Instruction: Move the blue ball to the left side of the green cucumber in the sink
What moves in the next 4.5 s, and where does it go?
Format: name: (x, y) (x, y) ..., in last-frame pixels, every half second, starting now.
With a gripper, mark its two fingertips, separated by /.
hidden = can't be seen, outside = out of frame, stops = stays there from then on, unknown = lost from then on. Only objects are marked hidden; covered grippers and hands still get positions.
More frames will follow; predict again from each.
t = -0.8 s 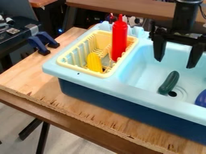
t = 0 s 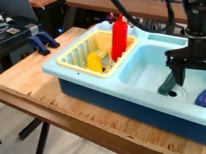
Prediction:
blue ball: (204, 100) (204, 100) (201, 99) (200, 99) (194, 93) (186, 85) (178, 77) (169, 73) (151, 81) (149, 86)
black robot gripper: (181, 86)/(205, 92) (184, 91)/(205, 97) (186, 99)/(205, 106) (187, 105)/(205, 110) (181, 99)/(201, 103) (174, 90)/(195, 95) (166, 82)/(189, 86) (157, 79)/(179, 82) (140, 87)/(162, 89) (138, 92)/(160, 94)

